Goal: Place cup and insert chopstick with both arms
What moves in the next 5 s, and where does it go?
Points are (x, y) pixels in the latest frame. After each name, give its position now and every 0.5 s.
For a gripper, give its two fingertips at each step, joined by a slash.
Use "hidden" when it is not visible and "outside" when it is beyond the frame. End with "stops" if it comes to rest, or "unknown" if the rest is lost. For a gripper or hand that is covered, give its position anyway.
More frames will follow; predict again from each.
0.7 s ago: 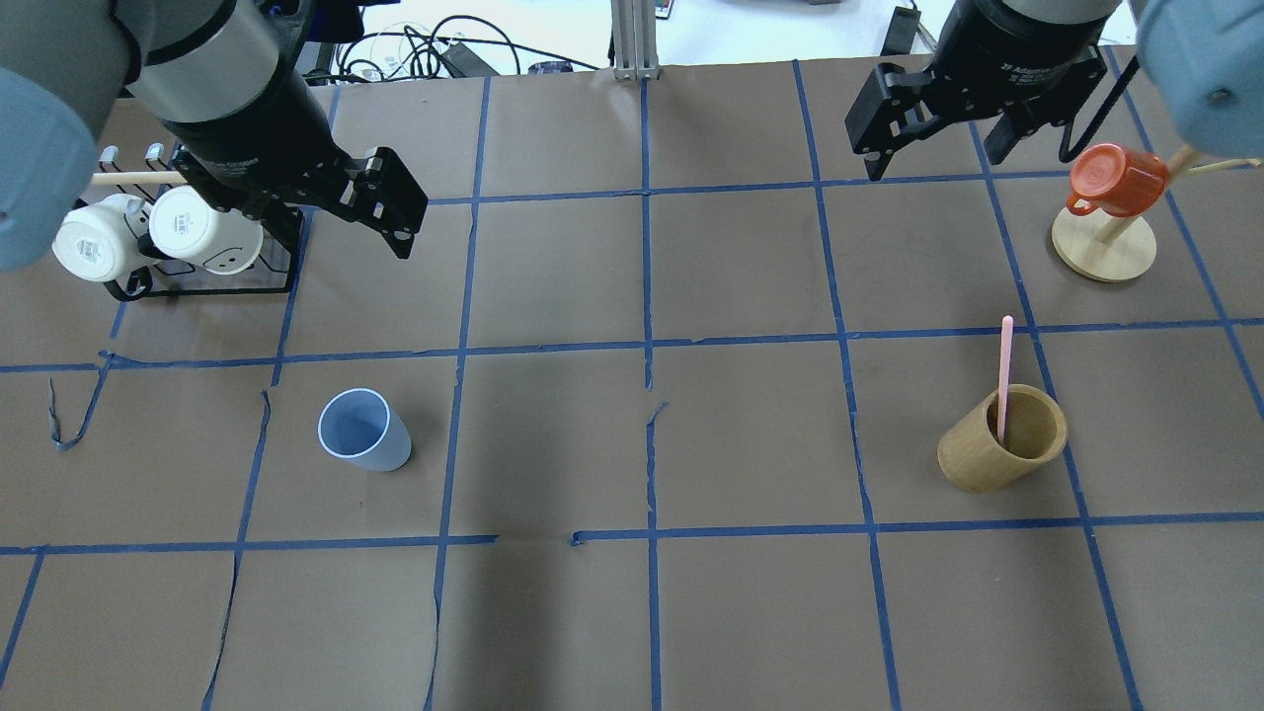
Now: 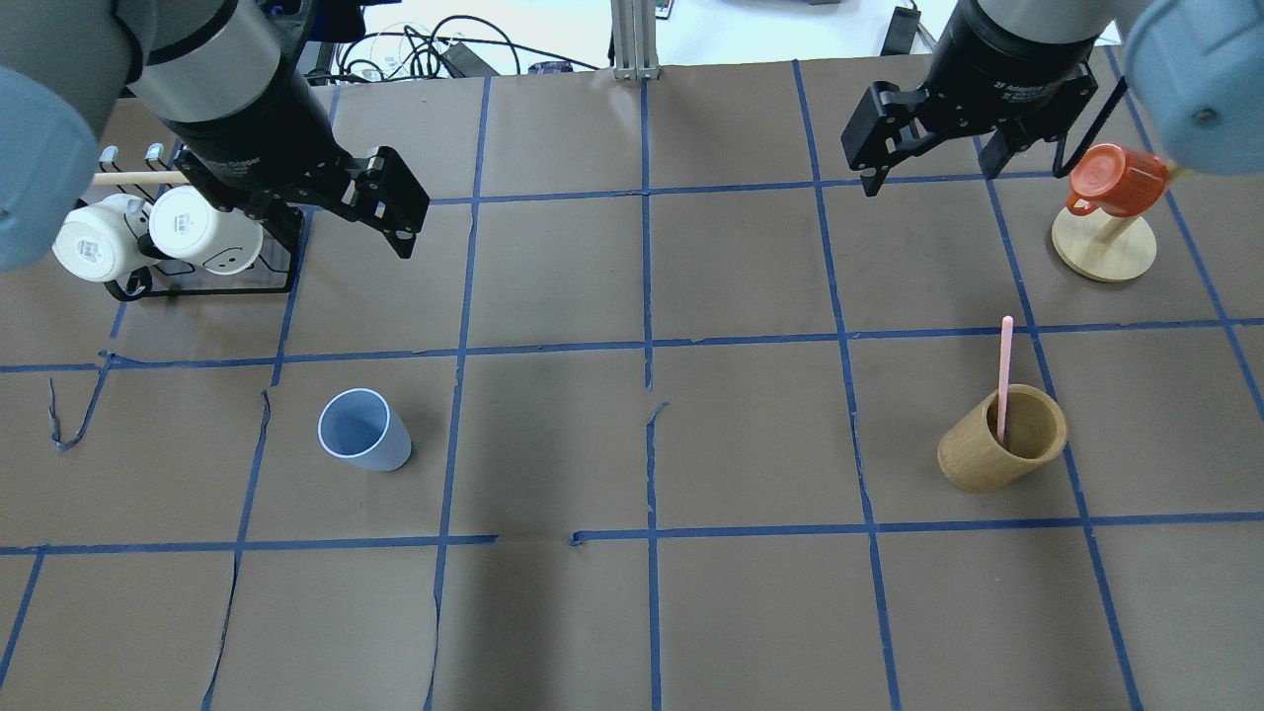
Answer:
light blue cup: (365, 431) (365, 431) (365, 431) (365, 431) (365, 431) (365, 431) (365, 431) (371, 413) (447, 337) (512, 324) (576, 318)
robot's left gripper: (300, 237)/(405, 248) (300, 237)/(406, 248) (302, 237)/(408, 248) (307, 248)/(409, 257) (339, 352)/(425, 357) (362, 412)/(434, 415) (381, 425)/(418, 427) (401, 405)/(405, 405) (468, 324)/(472, 323) (604, 291)/(608, 290) (660, 299)/(664, 297)
robot's right gripper: (872, 185)/(980, 171) (873, 187)/(981, 172) (877, 192)/(985, 177) (877, 194)/(985, 179) (879, 195)/(987, 180) (914, 222)/(1024, 205) (954, 290)/(1053, 274) (962, 341)/(1052, 320) (963, 377)/(1051, 356) (979, 371)/(1036, 357) (990, 364)/(1020, 356)

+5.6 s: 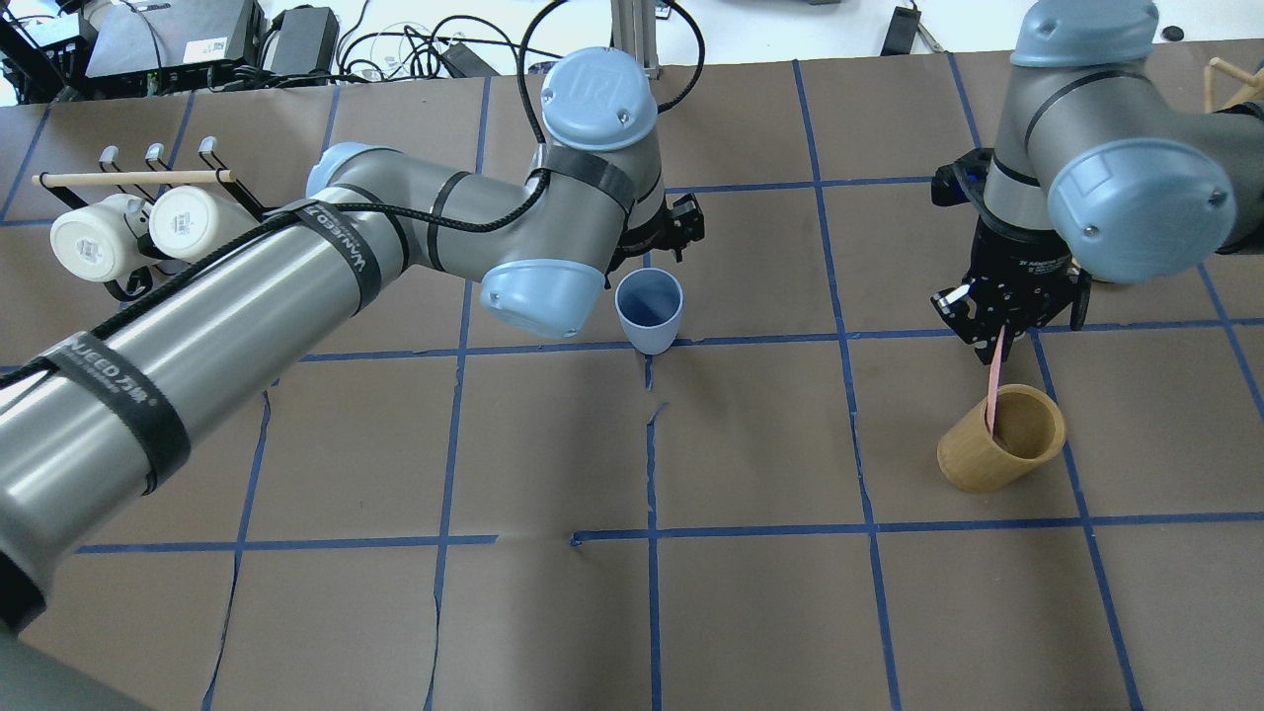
pink chopstick: (991, 395) (1016, 366) (1027, 310) (926, 210) (764, 164) (664, 193) (655, 238) (657, 268) (659, 288) (662, 305) (665, 310)
robot's left gripper: (610, 277)/(668, 253) (531, 242)/(617, 216) (403, 246)/(504, 241) (320, 231)/(425, 240) (278, 218)/(386, 226) stops
robot's right gripper: (983, 358)/(1000, 354) (1000, 340)/(1009, 338) (1040, 258)/(1051, 255) (949, 131)/(960, 129) (750, 110)/(761, 108) (660, 150)/(670, 149) (646, 198)/(655, 196) (651, 238)/(659, 237) (648, 239)/(658, 237) (660, 173)/(736, 164) (805, 171)/(898, 160)

